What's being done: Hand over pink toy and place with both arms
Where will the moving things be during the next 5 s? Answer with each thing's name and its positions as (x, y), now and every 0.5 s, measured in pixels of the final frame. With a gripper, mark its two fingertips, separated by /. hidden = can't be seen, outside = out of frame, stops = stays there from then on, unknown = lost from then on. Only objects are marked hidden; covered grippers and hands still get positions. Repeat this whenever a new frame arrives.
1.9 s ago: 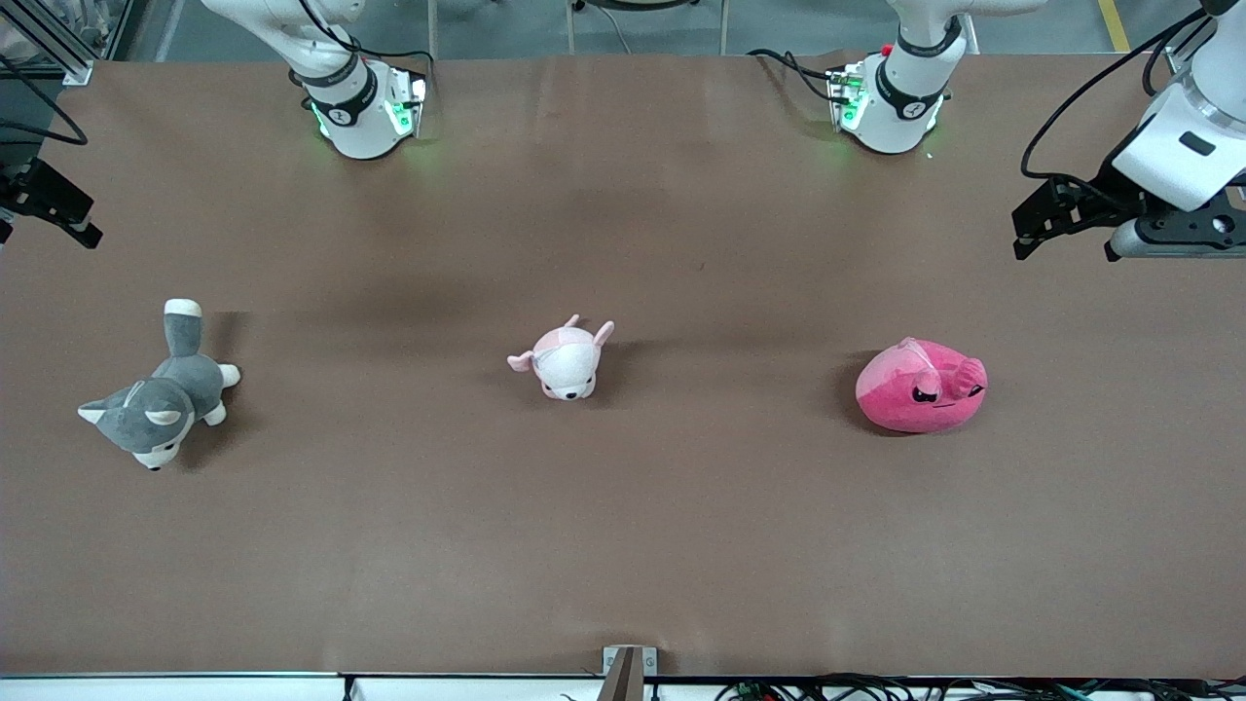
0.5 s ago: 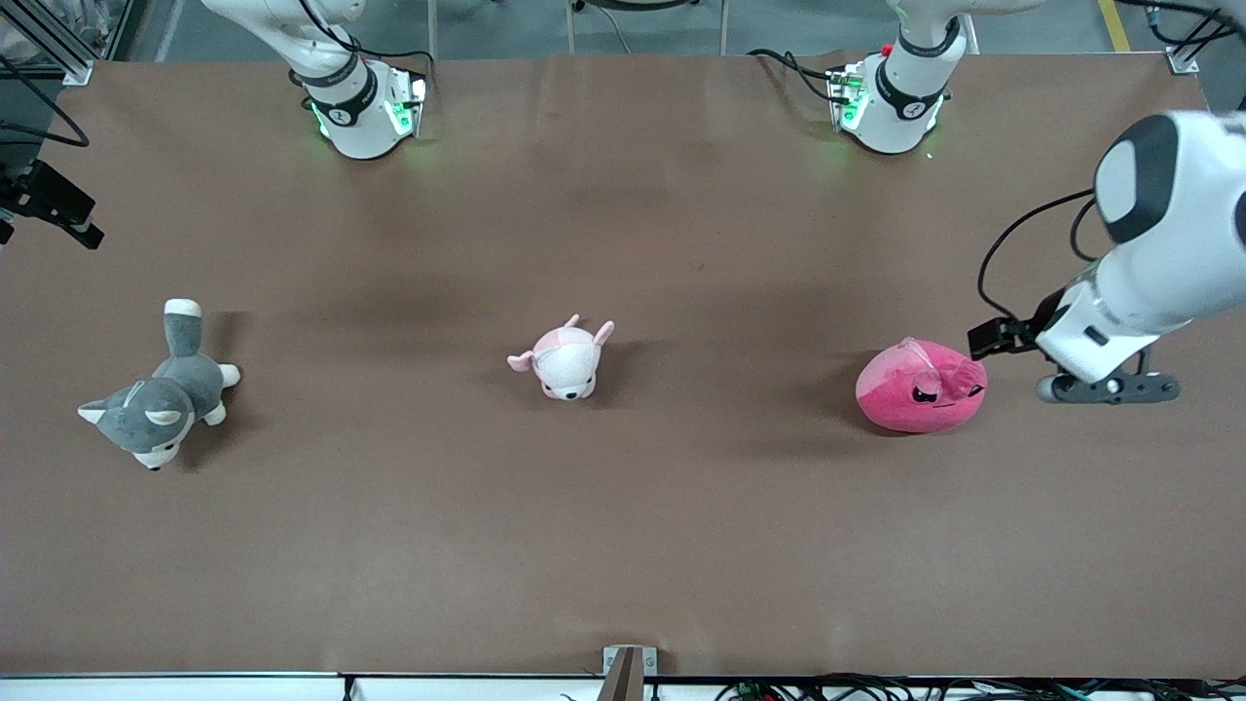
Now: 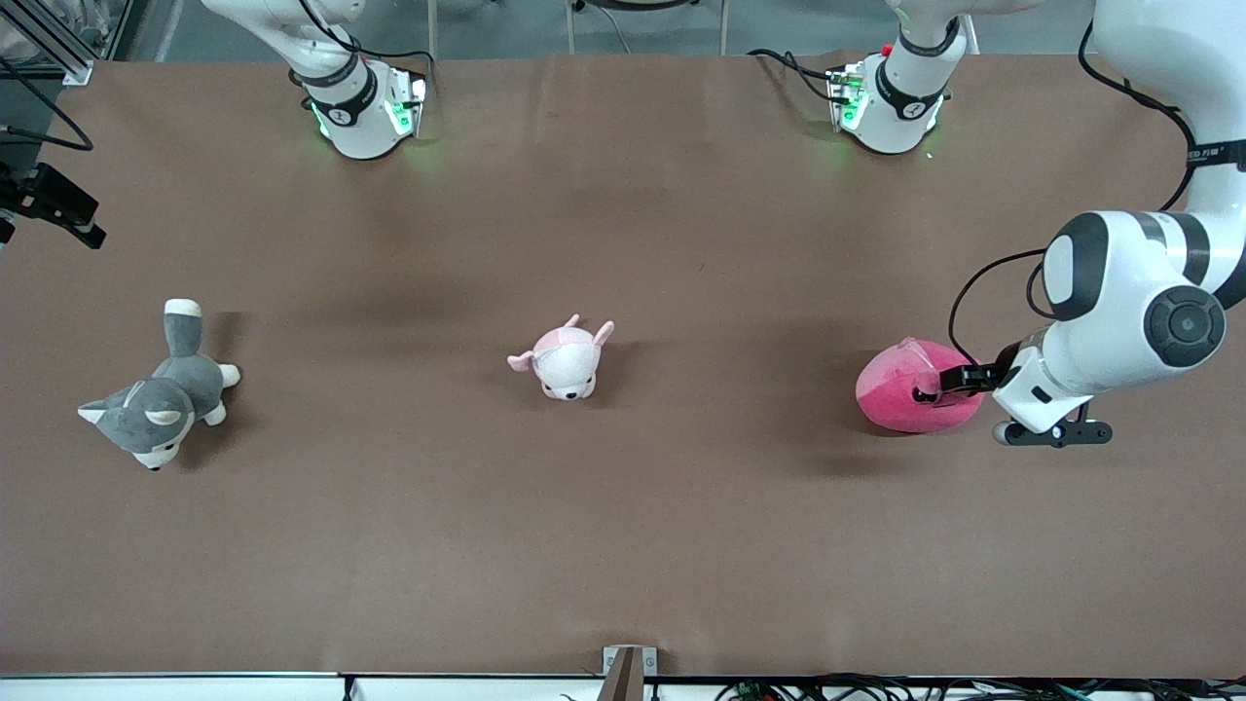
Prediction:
round bright pink plush toy: (921, 386) (921, 386) (917, 386) (888, 387) (770, 346) (652, 318) (526, 296) (461, 298) (451, 301) (445, 292) (438, 282)
robot's left gripper: (948, 387)/(1003, 386) (945, 384)/(990, 383) (954, 378)/(965, 378) (924, 365)/(932, 365) (815, 330)/(823, 330) (679, 281)/(688, 281) (539, 249)/(548, 248) (467, 253)/(475, 252) (455, 258)/(462, 257) (447, 247)/(455, 246) (441, 238)/(449, 237)
robot's right gripper: (15, 234)/(99, 240) (32, 228)/(113, 233) (34, 237)/(115, 241) (38, 240)/(119, 245) (25, 240)/(108, 245) (88, 243)/(149, 240) (193, 268)/(220, 260) (269, 265)/(291, 254) (316, 261)/(343, 245) (348, 272)/(379, 256) (369, 272)/(401, 256)

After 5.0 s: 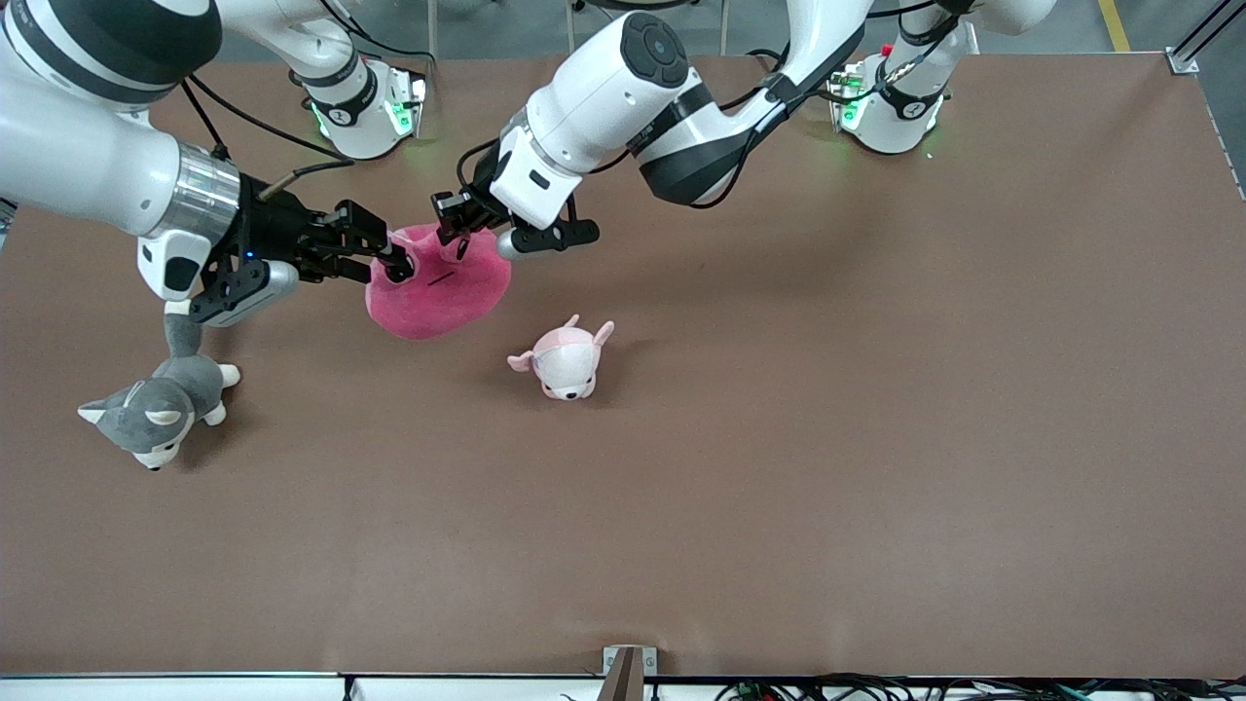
round bright pink plush toy: (438, 282) (435, 276) (432, 271) (433, 271) (432, 273) (412, 287) (376, 314) (345, 351) (347, 378) (354, 384) (357, 386)
robot's left gripper: (441, 237)/(449, 236) (440, 235)/(448, 235) (432, 226)/(439, 226) (432, 226)/(439, 225) (431, 226)/(440, 225) (419, 229)/(471, 223) (523, 307)/(588, 299) (711, 392)/(784, 381) (858, 435)/(935, 422) (934, 447)/(1008, 429) (1037, 373)/(1118, 353)
robot's right gripper: (370, 273)/(402, 256) (370, 268)/(405, 252) (379, 261)/(414, 245) (385, 256)/(406, 246) (392, 253)/(398, 250) (391, 251)/(398, 248) (324, 280)/(330, 278) (304, 336)/(309, 336) (299, 364)/(303, 365) (306, 374)/(309, 375) (316, 377)/(319, 379)

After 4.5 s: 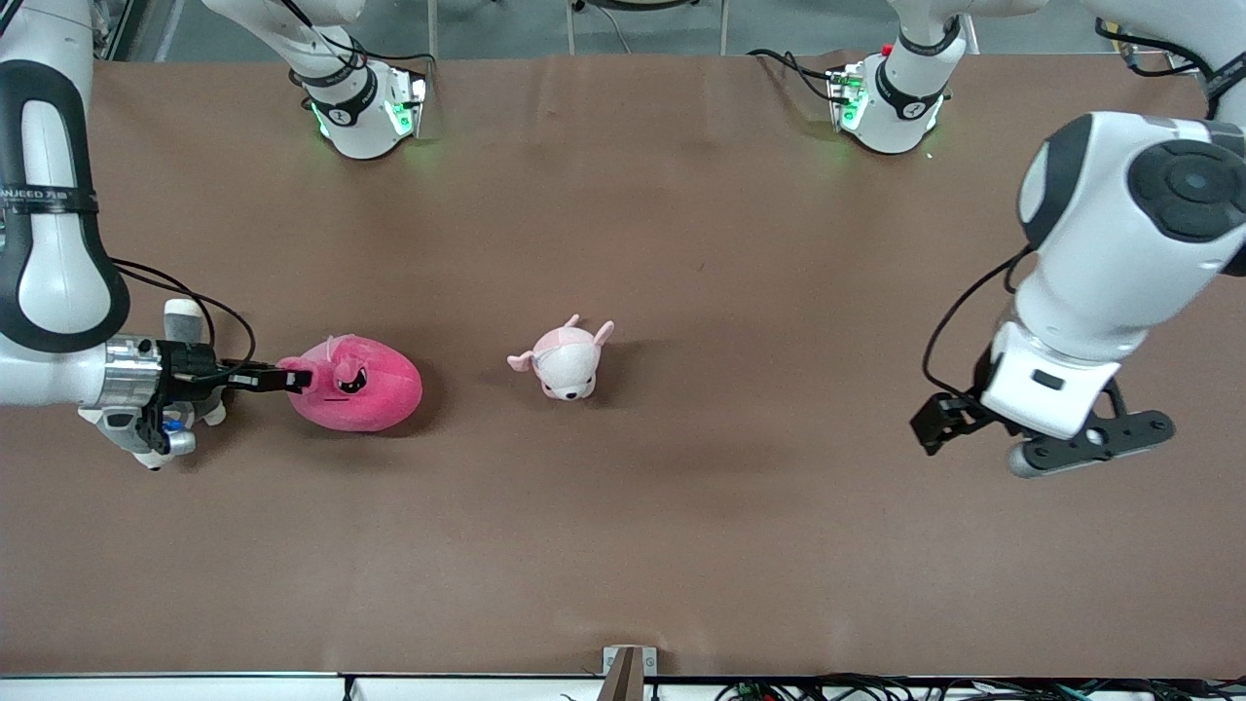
robot's left gripper: (929, 448)/(1004, 430) (1034, 378)/(1115, 357) (1057, 272)/(1138, 261) (1062, 209)/(1147, 207) (1050, 213)/(1135, 214) (1048, 214)/(1132, 215) (1053, 214)/(1137, 214) (1036, 213)/(1122, 215) stops
robot's right gripper: (306, 373)/(309, 374) (316, 377)/(319, 379) (319, 380)/(323, 382) (263, 396)/(282, 402) (122, 351)/(178, 356) (16, 299)/(103, 308) outside/(81, 267) (15, 252)/(99, 261) (7, 250)/(93, 260) outside/(72, 259) outside/(77, 259)

